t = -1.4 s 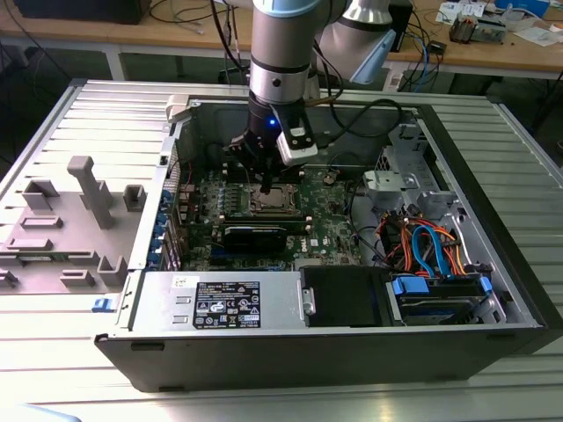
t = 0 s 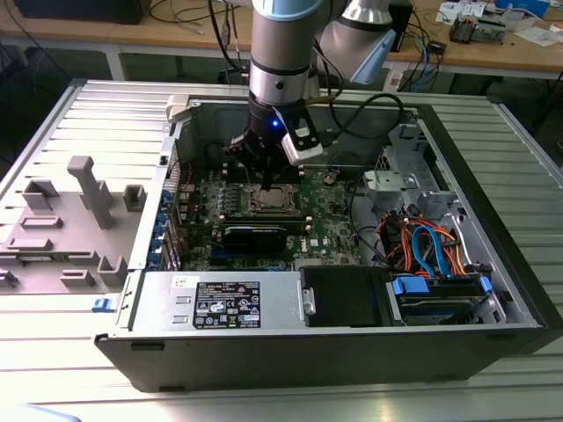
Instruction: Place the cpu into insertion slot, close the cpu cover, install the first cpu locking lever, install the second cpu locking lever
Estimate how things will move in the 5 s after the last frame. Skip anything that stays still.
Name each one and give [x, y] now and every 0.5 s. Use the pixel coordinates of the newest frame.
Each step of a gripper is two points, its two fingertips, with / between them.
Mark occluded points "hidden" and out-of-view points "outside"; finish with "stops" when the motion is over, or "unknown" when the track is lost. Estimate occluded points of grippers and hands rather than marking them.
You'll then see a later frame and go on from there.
gripper: [267, 188]/[266, 188] [271, 188]/[271, 188] [272, 188]/[271, 188] [267, 183]/[267, 183] [261, 182]/[261, 182] [256, 179]/[255, 179] [249, 178]/[248, 178] [243, 175]/[242, 175] [239, 172]/[239, 172] [238, 169]/[238, 169] [238, 167]/[238, 167]

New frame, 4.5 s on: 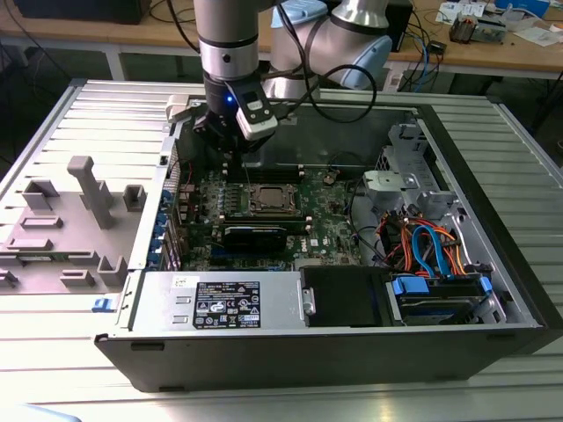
first metal CPU locking lever: [247, 175] [252, 175] [257, 175] [262, 176] [267, 176] [267, 176] [267, 176] [267, 176] [268, 177] stops
second metal CPU locking lever: [292, 200] [287, 200] [281, 201] [275, 202] [271, 203] stops
gripper: [238, 169]/[238, 169] [238, 167]/[238, 167] [246, 166]/[246, 166] [252, 169]/[251, 169] [253, 172]/[253, 172] [253, 174]/[253, 174] [254, 177]/[254, 177] [255, 179]/[255, 179] [258, 181]/[258, 181] [262, 183]/[262, 183] [268, 184]/[268, 184]

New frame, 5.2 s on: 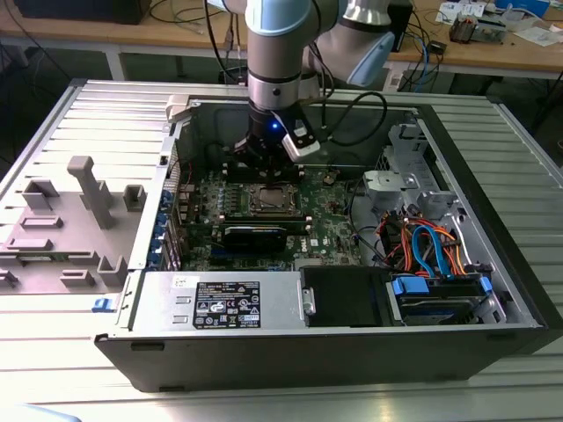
gripper: [270, 185]/[270, 185] [276, 186]/[276, 186] [281, 186]/[281, 186] [284, 186]/[284, 186] [284, 183]/[284, 183] [284, 178]/[284, 178] [285, 183]/[285, 183] [285, 192]/[285, 192] [286, 199]/[286, 199] stops

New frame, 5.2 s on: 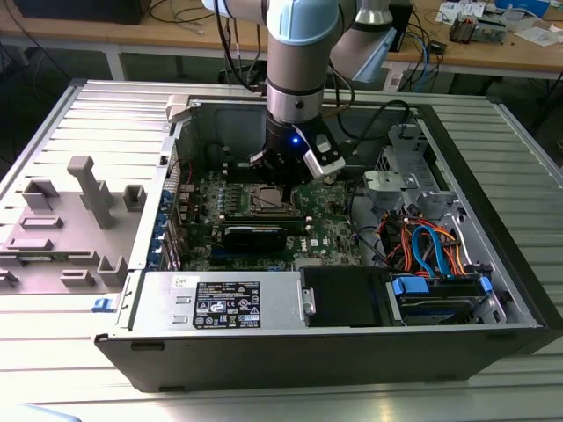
gripper: [286, 199]/[286, 199] [286, 200]/[286, 200] [289, 209]/[289, 209] [289, 207]/[289, 207] [289, 205]/[288, 205] [289, 203]/[289, 203] [287, 204]/[287, 204] [282, 208]/[282, 208] [272, 207]/[272, 207] [268, 208]/[268, 208] [260, 207]/[260, 207]

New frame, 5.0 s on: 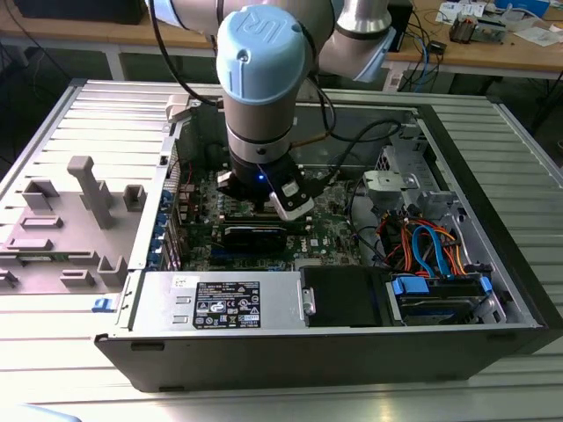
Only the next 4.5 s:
gripper: [260, 207]/[260, 207] [256, 209]/[255, 210] [252, 210]/[251, 210] [250, 212]/[249, 212] stops

